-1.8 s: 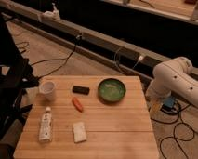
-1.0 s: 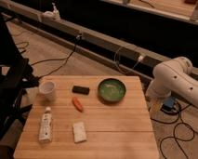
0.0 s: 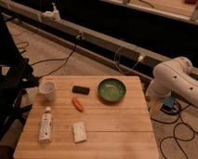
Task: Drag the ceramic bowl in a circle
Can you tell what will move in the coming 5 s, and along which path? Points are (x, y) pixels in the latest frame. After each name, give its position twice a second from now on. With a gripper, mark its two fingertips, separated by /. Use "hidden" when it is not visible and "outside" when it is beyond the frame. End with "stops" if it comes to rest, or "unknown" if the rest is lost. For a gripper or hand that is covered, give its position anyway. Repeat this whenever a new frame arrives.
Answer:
green ceramic bowl: (112, 91) (112, 91) (112, 91) (112, 91) (112, 91) (112, 92) (112, 93) (115, 94) (122, 96) (115, 90) (105, 96)
robot's right gripper: (152, 112)/(147, 94) (151, 109)/(145, 91) (136, 101)/(129, 84) (131, 99)/(125, 83) (127, 105)/(122, 90) (119, 109)/(114, 96) (116, 107)/(113, 101) (117, 105)/(117, 104) (129, 106)/(129, 105) (120, 100)/(119, 99) (109, 103)/(108, 102)

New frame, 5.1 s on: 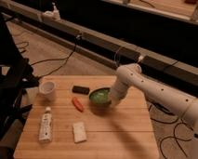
green ceramic bowl: (103, 97) (121, 103) (121, 93) (106, 93) (118, 101) (118, 101) (111, 95) (106, 98) (107, 95) (109, 93) (108, 95)
robot's right gripper: (111, 106)/(110, 105) (129, 114)/(129, 112) (125, 103)/(125, 102) (112, 102)/(112, 101) (124, 113)/(123, 112) (133, 109)/(133, 108) (119, 101)/(119, 100) (114, 111)/(114, 110) (131, 117)/(130, 116) (128, 103)/(127, 102) (113, 104)/(113, 103)

